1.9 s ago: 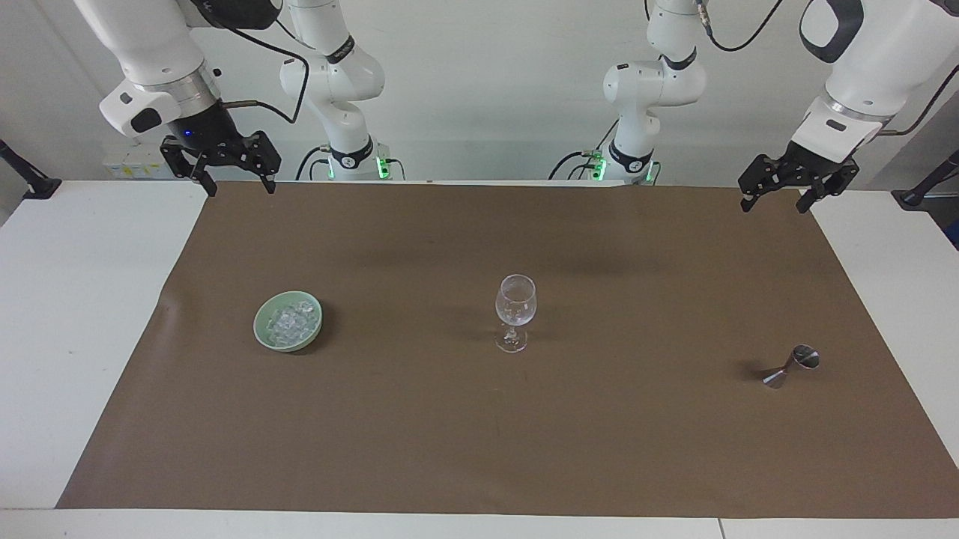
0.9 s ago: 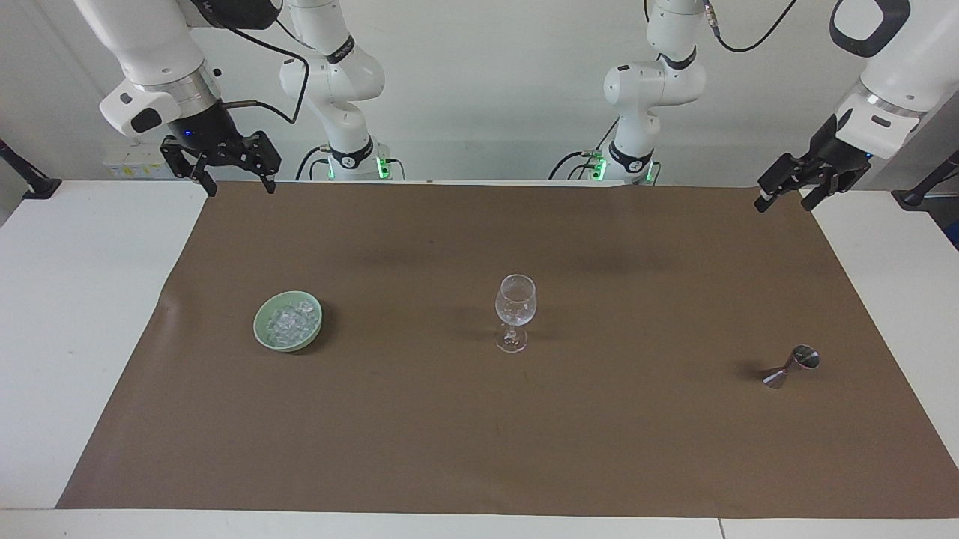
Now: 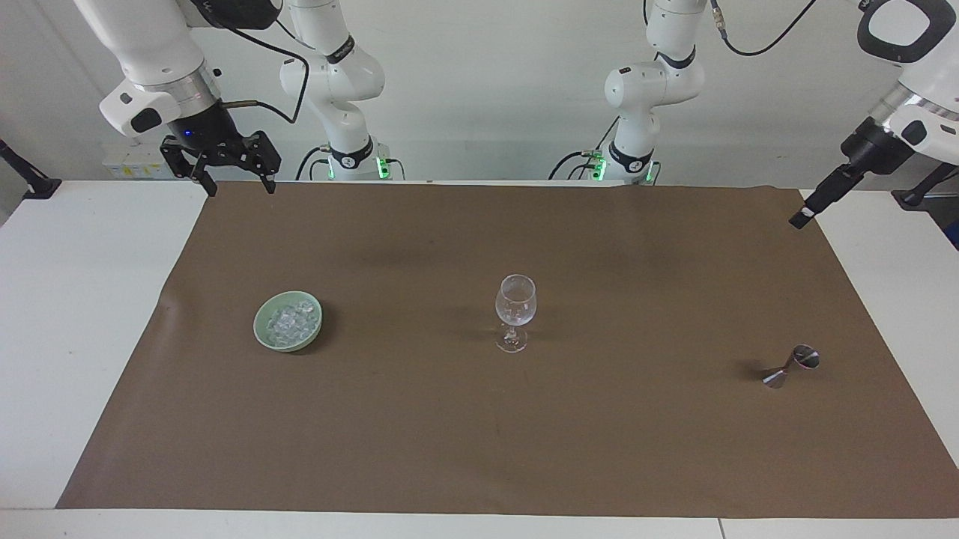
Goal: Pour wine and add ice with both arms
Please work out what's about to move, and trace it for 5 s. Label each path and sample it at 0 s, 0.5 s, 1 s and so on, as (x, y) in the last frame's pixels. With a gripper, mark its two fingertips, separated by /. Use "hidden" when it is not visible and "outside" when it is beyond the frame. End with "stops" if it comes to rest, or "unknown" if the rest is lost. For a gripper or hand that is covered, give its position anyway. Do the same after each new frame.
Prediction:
robot's left gripper: (798, 224)/(813, 210) (811, 228)/(816, 213) (814, 236)/(810, 215) (820, 241)/(808, 218) (827, 253)/(809, 229) (837, 267)/(810, 242) (847, 281)/(815, 255) (855, 294)/(818, 267) (849, 317)/(809, 289) (845, 332)/(802, 304) (832, 349)/(790, 322)

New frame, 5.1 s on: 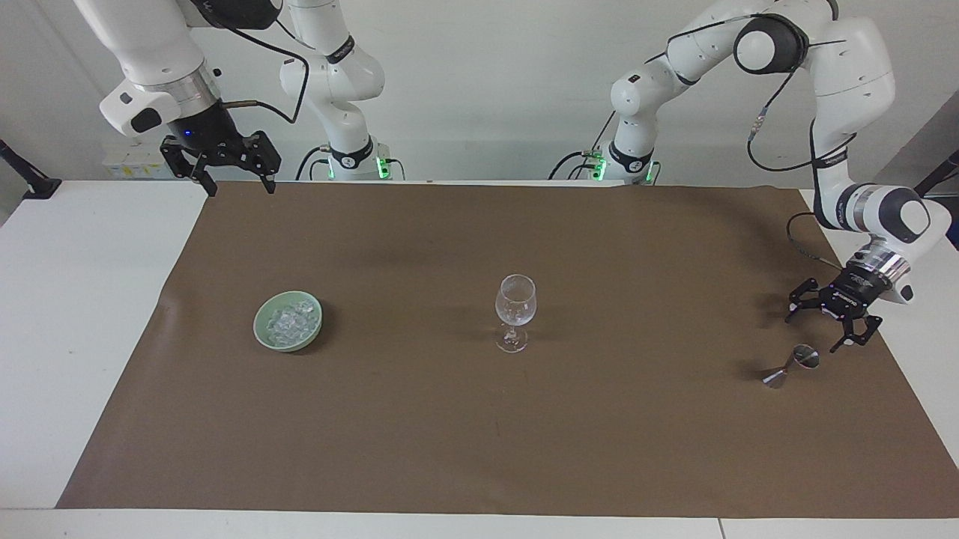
robot's left gripper: (833, 351)/(790, 324) (842, 359)/(797, 333) (832, 369)/(786, 343) (830, 376)/(784, 351) (832, 376)/(786, 352) (829, 377)/(782, 353) (827, 376)/(780, 353) (829, 376)/(781, 353) (823, 378)/(776, 354) stops

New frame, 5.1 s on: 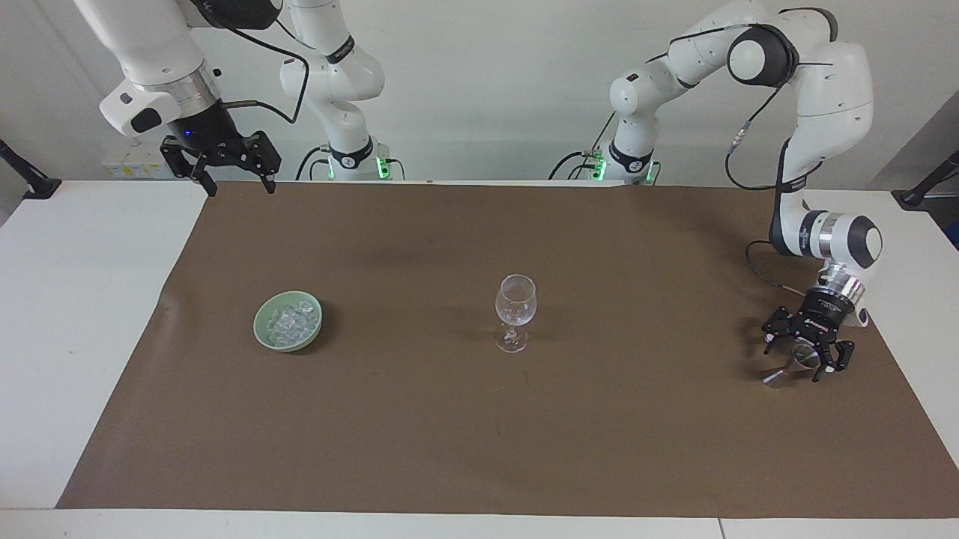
robot's left gripper: (816, 380)/(770, 354) (811, 382)/(766, 356) (809, 383)/(765, 358) (807, 383)/(768, 361) (804, 383)/(769, 363) (802, 382)/(771, 365) (803, 382)/(774, 365) (803, 382)/(775, 366) (803, 382)/(776, 367) stops

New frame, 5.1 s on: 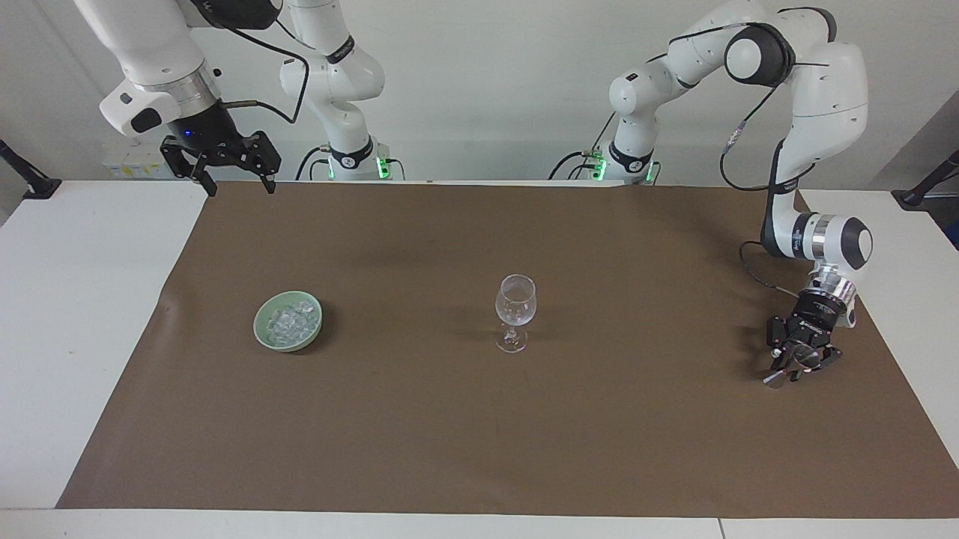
metal jigger: (790, 367) (790, 367) (790, 367) (790, 367) (790, 367) (790, 367) (791, 367) (793, 365) (787, 362) (768, 357) (740, 352)
robot's left gripper: (796, 380)/(777, 369) (794, 379)/(778, 371) (792, 378)/(780, 371) (792, 378)/(781, 372) (792, 377)/(781, 371) (792, 377)/(782, 371) (794, 377)/(784, 371) (798, 376)/(787, 370) (790, 374)/(779, 368) (775, 371)/(764, 365) (744, 364)/(732, 358)

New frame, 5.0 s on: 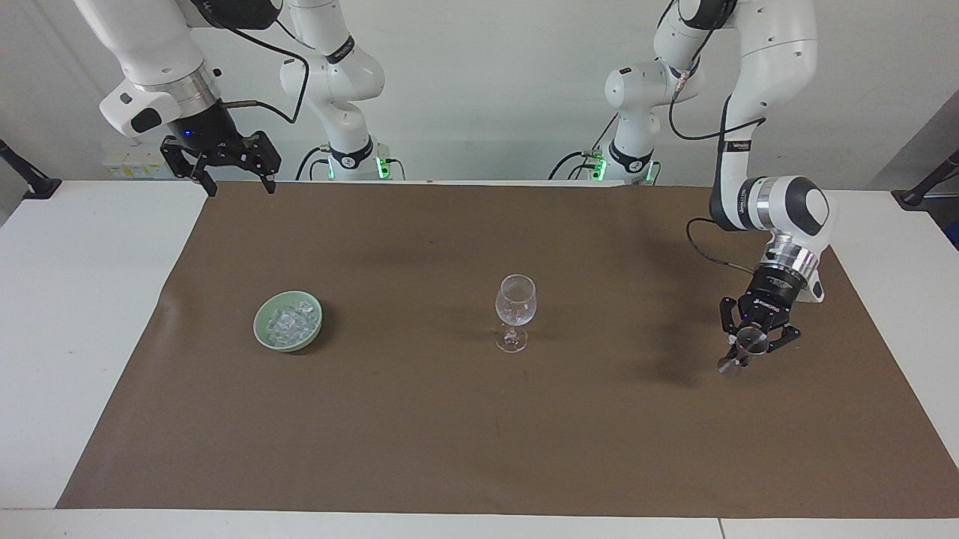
metal jigger: (742, 352) (695, 344) (653, 337) (617, 329) (594, 321) (580, 315) (570, 311) (563, 307) (558, 305) stops
robot's left gripper: (746, 364)/(734, 359) (700, 359)/(688, 354) (656, 352)/(645, 346) (620, 343)/(610, 337) (598, 336)/(588, 330) (582, 329)/(573, 323) (575, 325)/(566, 320) (567, 321)/(559, 316) (563, 319)/(556, 315) (557, 316)/(550, 311) (558, 312)/(551, 309)

